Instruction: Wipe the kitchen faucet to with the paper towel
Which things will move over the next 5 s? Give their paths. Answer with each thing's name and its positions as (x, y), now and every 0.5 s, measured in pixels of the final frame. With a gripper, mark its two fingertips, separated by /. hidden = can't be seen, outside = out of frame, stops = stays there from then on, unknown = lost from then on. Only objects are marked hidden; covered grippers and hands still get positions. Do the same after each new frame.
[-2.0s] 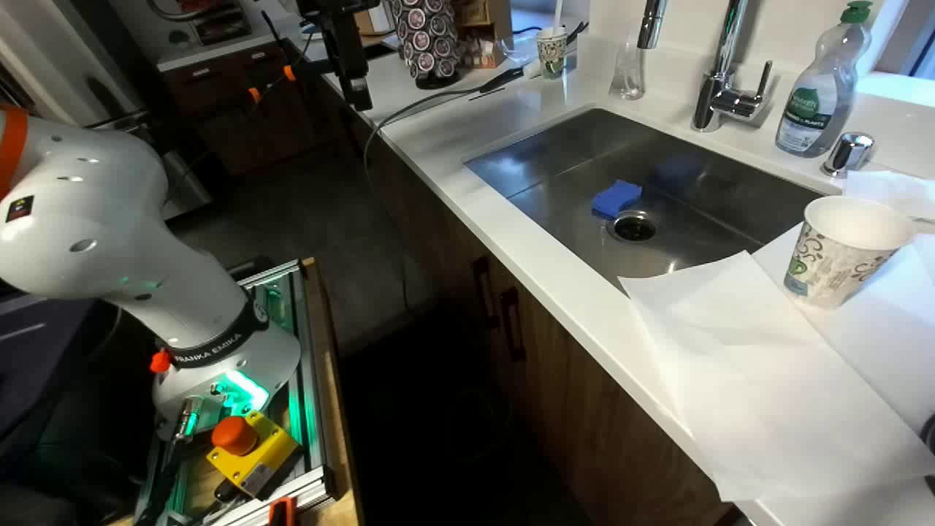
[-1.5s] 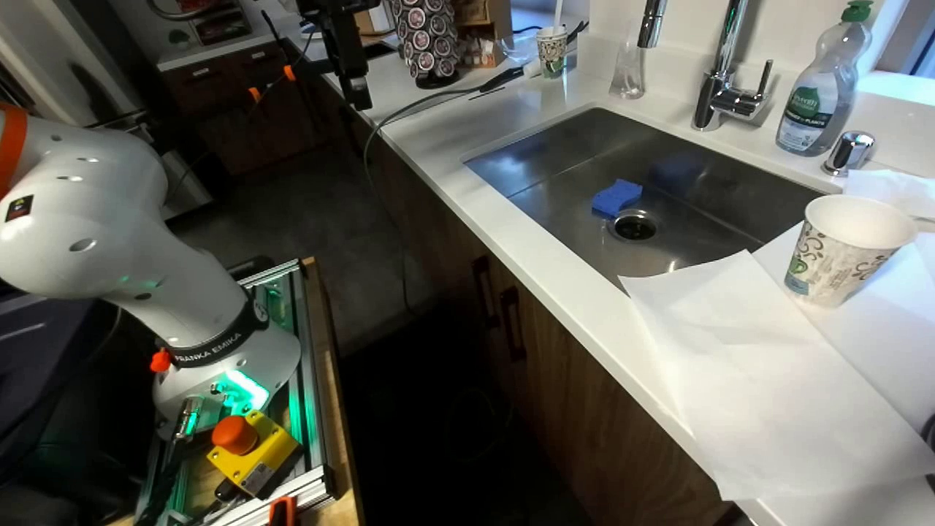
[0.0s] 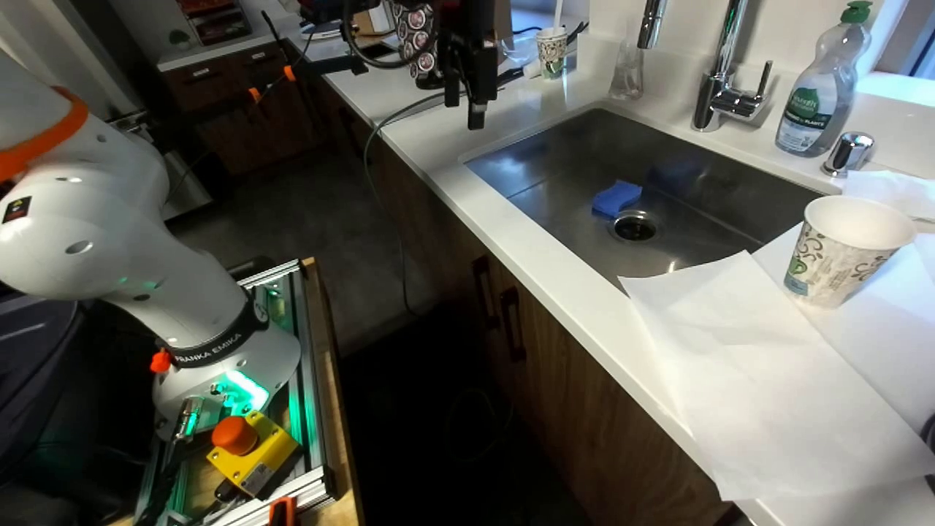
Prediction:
white paper towel: (763, 383) (763, 383) (763, 383) (763, 383) (763, 383) (763, 383) (763, 383) (763, 383) (761, 380) (760, 378) (692, 313)
gripper: (475, 129)/(453, 109) (504, 161)/(488, 134) (505, 157)/(489, 130) (537, 161)/(521, 133) (681, 198)/(664, 159) (733, 265)/(720, 221) (747, 290)/(727, 240) (779, 363)/(744, 295) (771, 374)/(739, 322) (753, 365)/(744, 351) (721, 336)/(720, 335)

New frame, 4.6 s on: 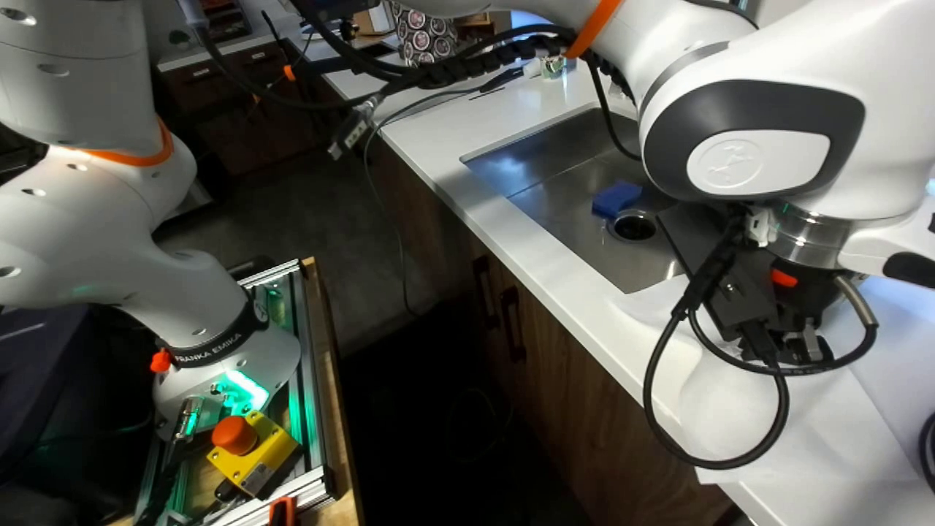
white paper towel: (760, 377) (676, 297) (621, 215) (611, 133) (600, 50) hidden hidden hidden hidden hidden hidden
gripper: (750, 361)/(747, 356) (705, 315)/(704, 314) (599, 156)/(599, 156) outside outside outside outside outside outside outside outside

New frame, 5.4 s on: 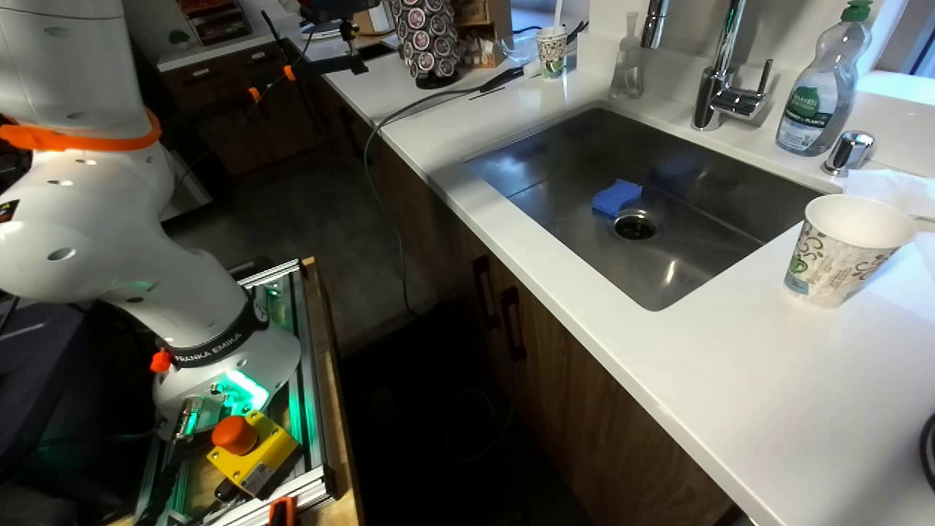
white paper towel: hidden (653, 5) (631, 32) (618, 49) (614, 24) (596, 1) hidden hidden hidden hidden hidden
gripper: outside outside (654, 12)/(654, 12) (623, 54)/(622, 54) outside outside outside outside outside outside outside

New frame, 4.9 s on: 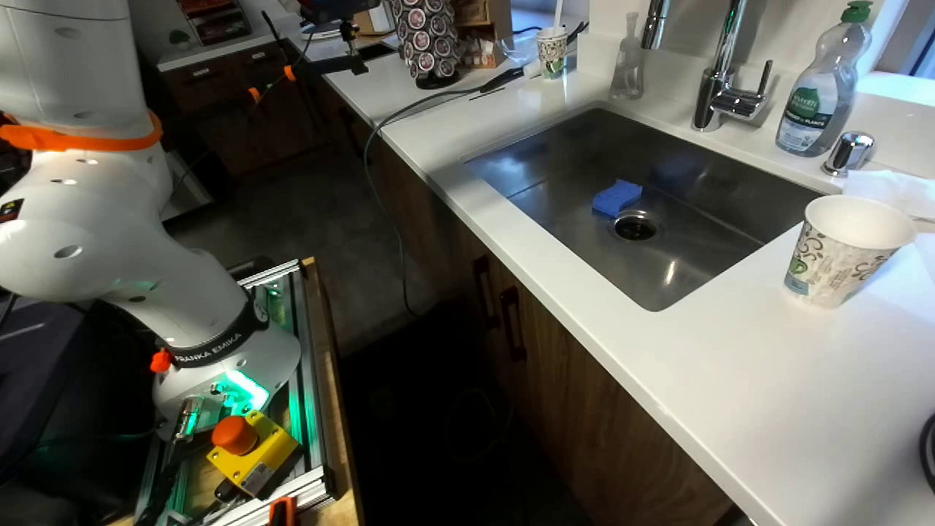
white paper towel: hidden hidden (646, 20) (650, 28) (662, 18) (674, 4) (678, 6) (681, 9) hidden (688, 11) (620, 25)
gripper: outside outside (649, 38)/(649, 37) (635, 63)/(635, 63) outside outside (629, 48)/(629, 47) (640, 18)/(640, 18) outside outside outside

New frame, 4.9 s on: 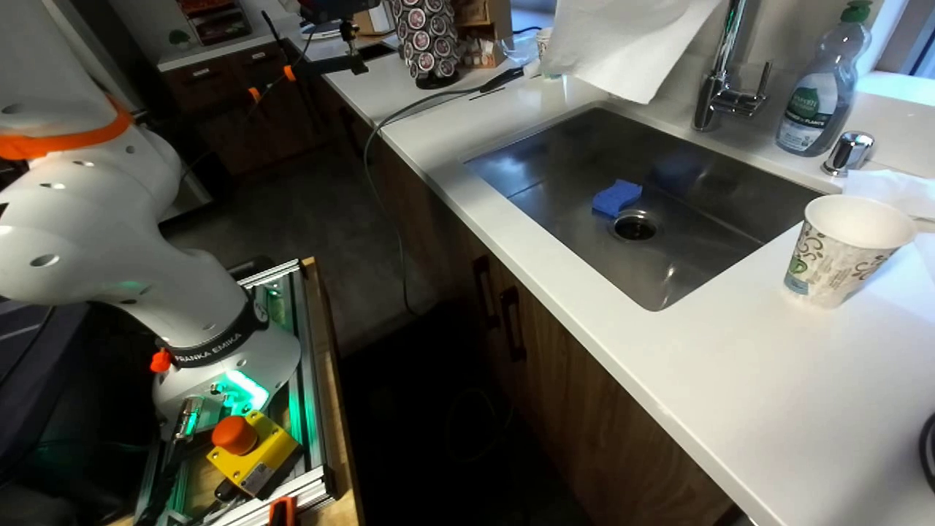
white paper towel: (628, 26) (566, 20) (507, 15) (472, 18) (442, 37) (431, 62) (449, 69) (471, 83) (476, 92) (474, 98) (472, 107)
gripper: outside outside outside outside (463, 16)/(463, 16) (439, 51)/(438, 51) (463, 48)/(462, 48) (483, 59)/(482, 59) (485, 70)/(484, 70) (498, 47)/(478, 46) outside

